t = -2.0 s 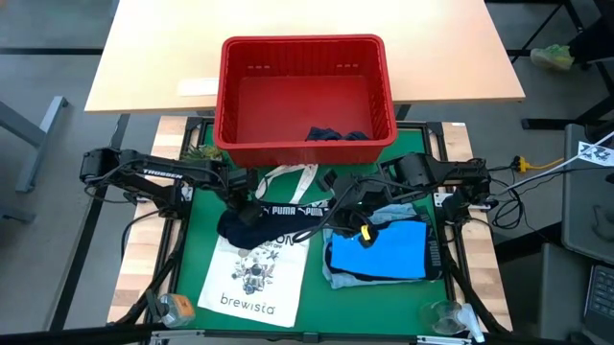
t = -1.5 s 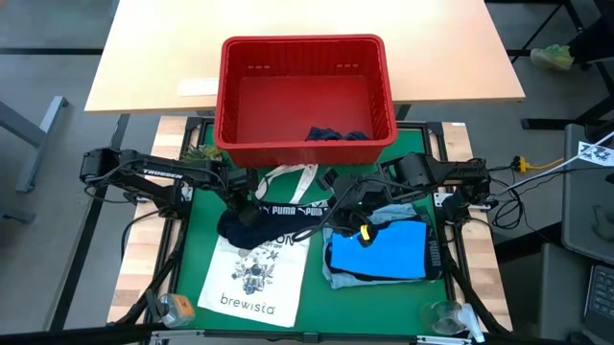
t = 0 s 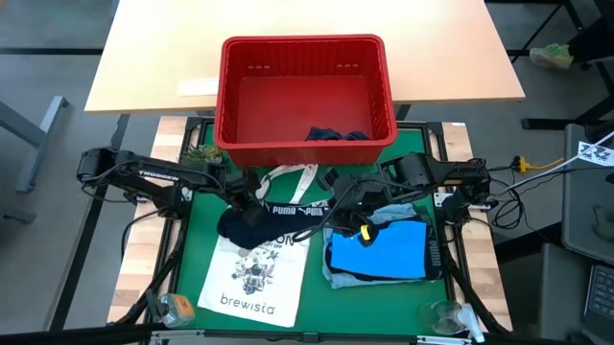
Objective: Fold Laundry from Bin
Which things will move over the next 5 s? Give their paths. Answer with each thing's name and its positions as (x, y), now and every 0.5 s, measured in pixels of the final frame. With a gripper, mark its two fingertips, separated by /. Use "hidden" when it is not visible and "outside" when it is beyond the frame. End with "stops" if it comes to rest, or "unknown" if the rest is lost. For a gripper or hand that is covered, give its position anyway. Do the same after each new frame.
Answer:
navy Puma boxer briefs: (276, 222) (278, 221) (282, 224) (282, 228) (283, 229) (284, 230) (284, 231) (284, 236) (285, 240) stops
robot's left gripper: (256, 211)/(261, 216) (259, 215)/(260, 217) (282, 241)/(282, 241) (279, 249)/(279, 249) (279, 249)/(279, 249) (278, 252)/(278, 252) (276, 255)/(276, 255) (273, 260)/(272, 265) (239, 273)/(236, 281) (237, 248)/(235, 258) (233, 246)/(231, 255)
robot's right gripper: (323, 218)/(323, 218) (338, 213)/(338, 213) (334, 215)/(334, 215) (305, 233)/(305, 233) (287, 243)/(281, 231) (284, 250)/(277, 238) (288, 250)/(284, 244) (289, 259)/(289, 258) (307, 281)/(306, 281) stops

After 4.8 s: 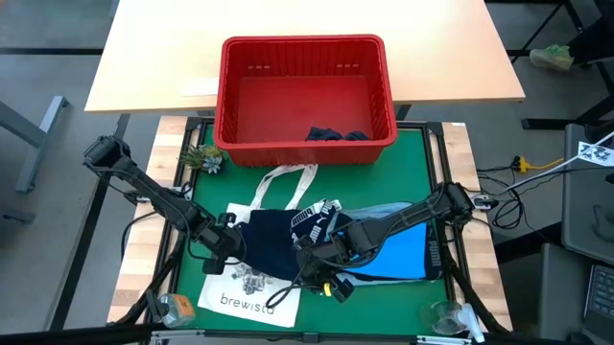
navy Puma boxer briefs: (286, 241) (286, 241) (285, 242) (280, 255) (276, 269) (276, 275) (276, 279) stops
robot's left gripper: (236, 248)/(234, 257) (231, 246)/(229, 255) (231, 254)/(230, 256) (210, 276)/(210, 276) (212, 293)/(212, 293) (210, 298)/(207, 301) (212, 295)/(205, 304) (219, 293)/(213, 302) (225, 289)/(220, 299) (229, 286)/(223, 297) (230, 285)/(225, 295)
robot's right gripper: (309, 280)/(309, 280) (309, 279)/(309, 278) (309, 279)/(309, 278) (314, 290)/(314, 290) (330, 321)/(330, 321) (333, 332)/(333, 331) (342, 335)/(337, 325) (327, 314)/(322, 303) (305, 280)/(300, 270) (308, 286)/(302, 277) (336, 289)/(332, 281)

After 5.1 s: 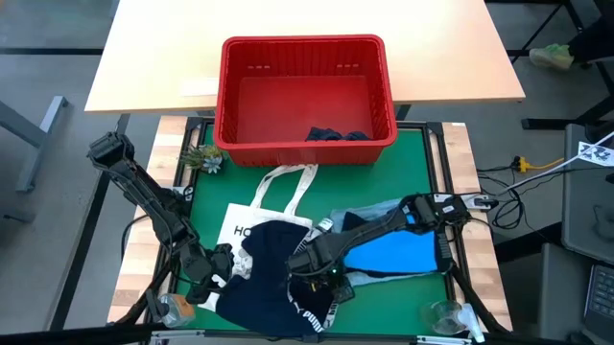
robot's left gripper: (230, 285)/(225, 295) (230, 285)/(225, 295) (236, 280)/(232, 290) (251, 263)/(248, 273) (253, 261)/(251, 271) (254, 260)/(251, 270) (255, 257)/(253, 267) (260, 249)/(259, 259) (263, 224)/(264, 234) stops
robot's right gripper: (341, 290)/(337, 281) (346, 293)/(343, 284) (330, 284)/(324, 274) (304, 263)/(297, 254) (296, 256)/(290, 249) (299, 259)/(292, 253) (304, 259)/(303, 258) (336, 275)/(336, 275) stops

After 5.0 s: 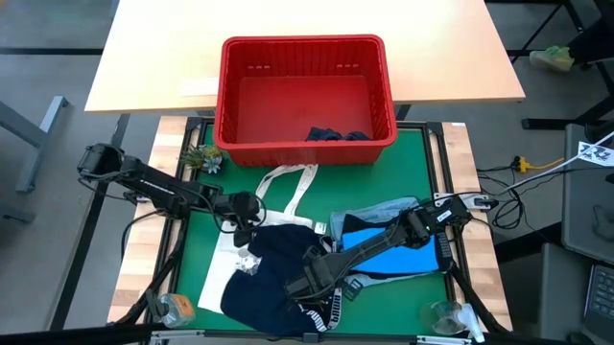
navy Puma boxer briefs: (284, 281) (284, 281) (284, 280) (280, 275) (275, 272) (274, 271) (274, 266) (277, 253) stops
robot's left gripper: (261, 222)/(262, 231) (263, 225)/(263, 228) (261, 226)/(261, 227) (250, 216)/(250, 216) (242, 204)/(242, 204) (238, 201)/(238, 201) (238, 197)/(238, 197) (236, 186)/(237, 188) (236, 192)/(240, 199) (245, 206)/(247, 211) (236, 241)/(233, 249)
robot's right gripper: (336, 273)/(335, 272) (335, 271)/(334, 270) (335, 271)/(333, 270) (335, 272)/(333, 269) (331, 265)/(323, 253) (313, 236)/(309, 225) (326, 231)/(322, 220) (330, 213)/(328, 202) (325, 212)/(322, 200) (318, 253)/(313, 241) (323, 313)/(314, 303)

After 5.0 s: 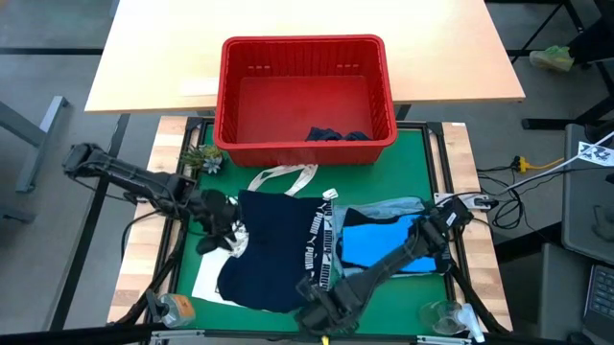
navy Puma boxer briefs: (278, 253) (278, 253) (278, 253) (278, 253) (279, 254) (279, 254) (279, 256) (278, 254) (281, 242) (283, 232) (285, 228)
robot's left gripper: (236, 241)/(233, 249) (236, 258)/(229, 269) (226, 281)/(217, 293) (227, 291)/(219, 303) (230, 291)/(222, 302) (228, 295)/(227, 296) (225, 300)/(225, 300) (223, 298)/(223, 298) (230, 260)/(230, 260) (243, 216)/(243, 216) (244, 188)/(244, 188)
robot's right gripper: (323, 313)/(314, 303) (322, 311)/(313, 301) (320, 303)/(311, 293) (320, 302)/(311, 292) (320, 303)/(311, 293) (319, 302)/(313, 296) (320, 303)/(319, 302) (315, 293)/(314, 293) (312, 258)/(311, 258) (318, 221)/(318, 220) (319, 205)/(319, 204)

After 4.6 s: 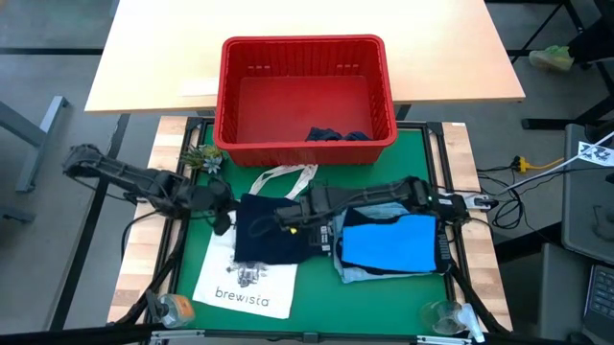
robot's left gripper: (244, 208)/(244, 208) (244, 186)/(244, 186) (244, 183)/(246, 188) (247, 199)/(248, 206) (253, 211)/(253, 217) (254, 210)/(255, 220) (257, 205)/(259, 210) (258, 207)/(258, 212) (259, 208)/(259, 213) (260, 211)/(260, 211) (261, 205)/(261, 205)

